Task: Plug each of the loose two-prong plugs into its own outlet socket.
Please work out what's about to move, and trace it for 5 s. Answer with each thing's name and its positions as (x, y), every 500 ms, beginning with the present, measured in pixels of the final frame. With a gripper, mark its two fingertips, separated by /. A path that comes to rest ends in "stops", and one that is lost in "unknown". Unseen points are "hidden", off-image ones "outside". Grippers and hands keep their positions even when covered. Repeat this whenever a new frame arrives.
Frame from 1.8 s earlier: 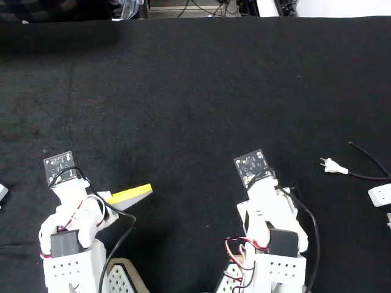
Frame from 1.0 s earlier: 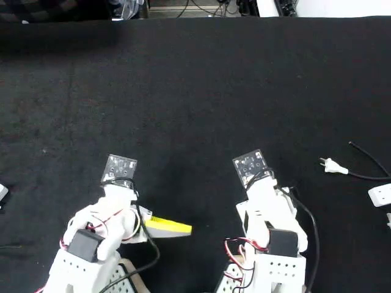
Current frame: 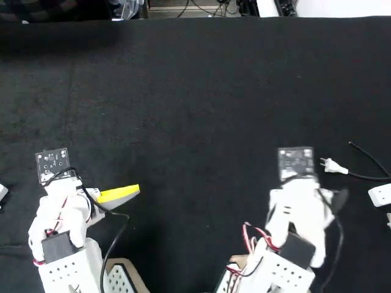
left gripper: (65, 180)/(139, 188) (69, 180)/(142, 193) (74, 180)/(146, 197) (80, 179)/(151, 198) (79, 166)/(152, 187) (93, 163)/(163, 190) (97, 163)/(166, 191) stops
right gripper: (298, 185)/(347, 192) (323, 188)/(373, 208) (353, 189)/(390, 213) (377, 186)/(390, 209) (379, 185)/(390, 213) (378, 184)/(390, 209) (378, 183)/(388, 206) (374, 181)/(383, 201) (368, 176)/(378, 195) (364, 172)/(375, 190) (357, 165)/(367, 183)

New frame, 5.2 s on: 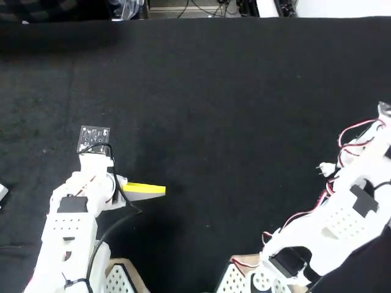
white outlet socket with black cord: hidden hidden hidden hidden hidden hidden (225, 146) (224, 150) (228, 162) stops
white two-prong plug with black cord: (331, 168) (331, 168) (329, 168) hidden hidden hidden (299, 142) (299, 142) (299, 142) hidden hidden
left gripper: (97, 163)/(166, 190) (97, 163)/(166, 190) (97, 163)/(166, 190) (97, 163)/(166, 190) (97, 163)/(166, 190) (97, 163)/(166, 190) (97, 163)/(166, 190) (97, 163)/(166, 190) (98, 162)/(164, 192) (49, 172)/(111, 177) (0, 182)/(58, 161)
right gripper: (355, 165)/(366, 182) (354, 166)/(365, 183) (359, 162)/(370, 179) (318, 134)/(334, 146) (289, 137)/(306, 147) (260, 139)/(278, 147) (232, 141)/(249, 148) (229, 148)/(254, 156) (290, 167)/(325, 192) (297, 169)/(337, 193) (288, 168)/(332, 186)

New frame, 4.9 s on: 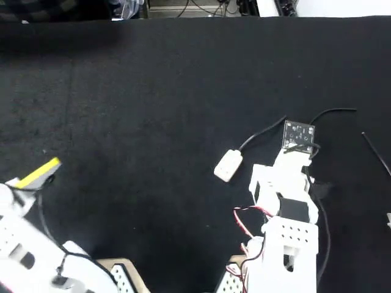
white two-prong plug with black cord: hidden hidden hidden hidden hidden hidden hidden hidden hidden (4, 162) (25, 155)
white outlet socket: hidden hidden (2, 192) (2, 192) (2, 192) (2, 192) (2, 192) (2, 192) (6, 184) (11, 176) hidden
left gripper: (0, 182)/(58, 161) outside outside outside outside outside outside outside outside outside (20, 155)/(28, 156)

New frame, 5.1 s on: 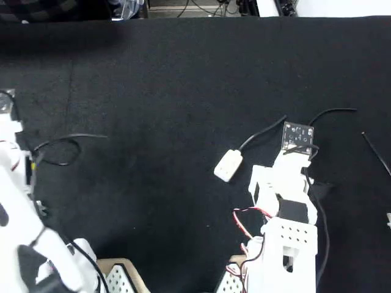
white two-prong plug with black cord: (31, 153) (104, 127) (148, 135) (169, 148) (184, 162) (188, 168) (185, 169) (181, 171) (185, 173) (181, 175) (175, 175)
left gripper: (20, 155)/(28, 156) (93, 127)/(103, 130) (140, 132)/(151, 137) (163, 144)/(173, 149) (179, 157)/(189, 163) (185, 161)/(194, 169) (184, 161)/(192, 170) (183, 163)/(190, 173) (186, 165)/(194, 173) (186, 165)/(193, 173) (182, 164)/(189, 170)
right gripper: (288, 169)/(334, 186) (288, 169)/(334, 186) (274, 154)/(291, 160) (254, 147)/(265, 148) (233, 140)/(244, 139) (215, 144)/(225, 141) (199, 154)/(208, 151) (188, 163)/(195, 158) (195, 146)/(203, 142) (180, 162)/(188, 157) (172, 173)/(178, 167)

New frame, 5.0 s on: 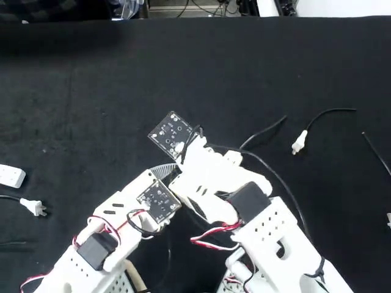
white outlet socket with black cord: (229, 165) hidden (229, 165) (229, 165) (229, 165) (229, 165) (229, 165) (229, 165) (229, 165) (220, 162) (211, 159)
white two-prong plug with black cord: (175, 175) (177, 172) (164, 173) (170, 174) (180, 171) (156, 153) (124, 133) (97, 127) (79, 143) (68, 151) (67, 153)
left gripper: (182, 164)/(189, 170) (181, 162)/(188, 168) (165, 162)/(172, 168) (166, 167)/(173, 173) (176, 167)/(182, 173) (152, 151)/(158, 156) (118, 132)/(126, 135) (91, 128)/(99, 128) (73, 145)/(81, 144) (62, 154)/(71, 153) (61, 156)/(69, 154)
right gripper: (172, 173)/(178, 167) (209, 148)/(218, 144) (275, 151)/(284, 153) (282, 156)/(291, 158) (283, 157)/(293, 159) (281, 156)/(292, 158) (277, 155)/(291, 158) (268, 155)/(287, 158) (251, 157)/(276, 158) (230, 155)/(254, 159) (218, 150)/(233, 160)

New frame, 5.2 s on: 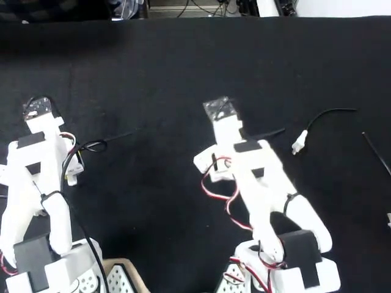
white outlet socket with black cord: (209, 158) (199, 150) (189, 145) (191, 144) (195, 145) stops
white two-prong plug with black cord: (67, 153) (67, 153) (68, 153) (65, 150) (82, 140) (116, 126) (134, 107) (134, 114) (152, 113) (169, 112) (190, 133)
left gripper: (61, 156)/(70, 154) (61, 156)/(70, 154) (62, 156)/(70, 154) (58, 153)/(67, 151) (76, 143)/(85, 142) (110, 127)/(119, 128) (128, 111)/(136, 109) (128, 120)/(136, 117) (145, 118)/(153, 115) (162, 116)/(170, 114) (184, 134)/(192, 134)
right gripper: (216, 149)/(227, 159) (202, 143)/(210, 155) (193, 139)/(200, 152) (214, 139)/(229, 146) (245, 153)/(267, 153) (269, 173)/(293, 172) stops

